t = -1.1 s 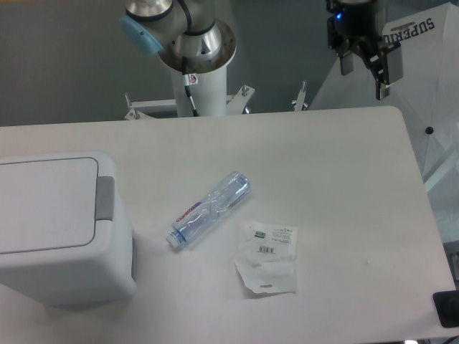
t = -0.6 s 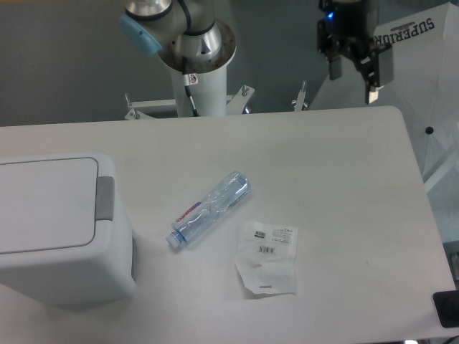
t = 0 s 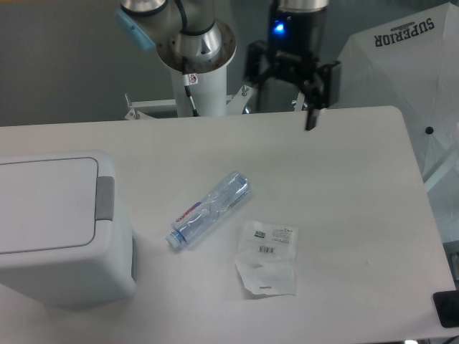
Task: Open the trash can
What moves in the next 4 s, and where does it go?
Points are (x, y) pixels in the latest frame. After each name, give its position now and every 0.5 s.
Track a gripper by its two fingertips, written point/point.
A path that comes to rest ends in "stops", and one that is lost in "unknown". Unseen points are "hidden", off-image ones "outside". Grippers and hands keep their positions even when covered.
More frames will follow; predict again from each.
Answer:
gripper: (310, 126)/(263, 110) (232, 169)/(172, 158) (188, 193)/(128, 183) (180, 202)/(122, 192) (175, 206)/(119, 196) (167, 209)/(112, 198) (168, 212)/(113, 201) (168, 212)/(114, 201) (172, 211)/(113, 199)

